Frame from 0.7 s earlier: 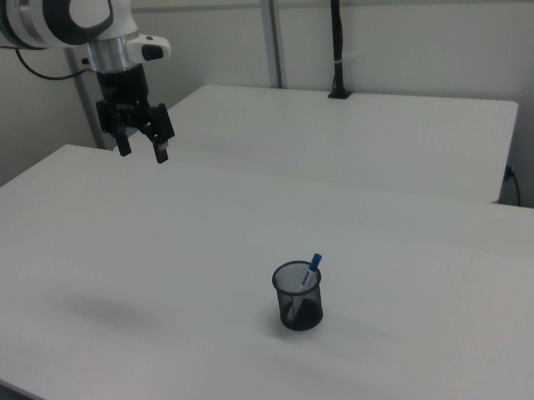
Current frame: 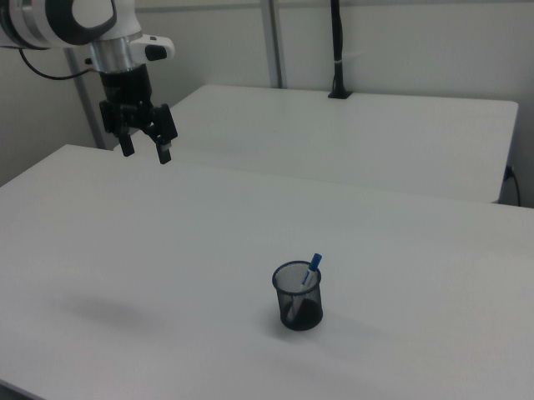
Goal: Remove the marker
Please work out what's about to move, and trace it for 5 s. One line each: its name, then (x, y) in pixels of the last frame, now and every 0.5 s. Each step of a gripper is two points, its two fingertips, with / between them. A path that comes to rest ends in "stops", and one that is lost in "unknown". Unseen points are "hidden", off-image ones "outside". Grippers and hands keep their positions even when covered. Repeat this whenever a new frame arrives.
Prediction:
blue and white marker: (304, 288) (304, 288) (304, 288) (304, 288) (304, 289) (306, 290) (298, 277) (280, 246) (262, 216) (222, 229) (177, 250)
gripper: (165, 163)/(132, 156) (188, 165)/(156, 156) (277, 190)/(244, 176) (332, 233)/(299, 217) (334, 259)/(309, 248) (329, 266)/(314, 259) (325, 263)/(318, 260) (321, 236)/(314, 233) (286, 186)/(280, 185) (196, 187)/(191, 185) (149, 223)/(144, 221)

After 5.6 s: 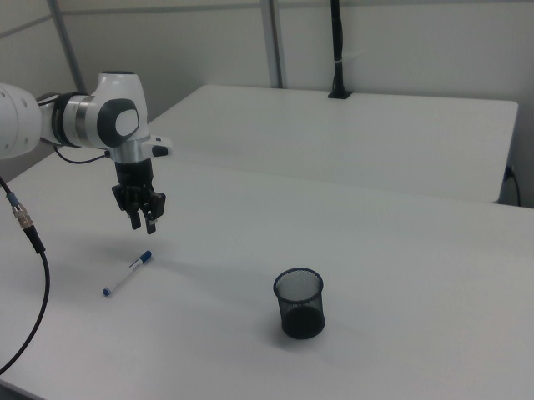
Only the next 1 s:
gripper: (151, 233)/(137, 229) (170, 187)/(141, 181) (171, 152)/(143, 143)

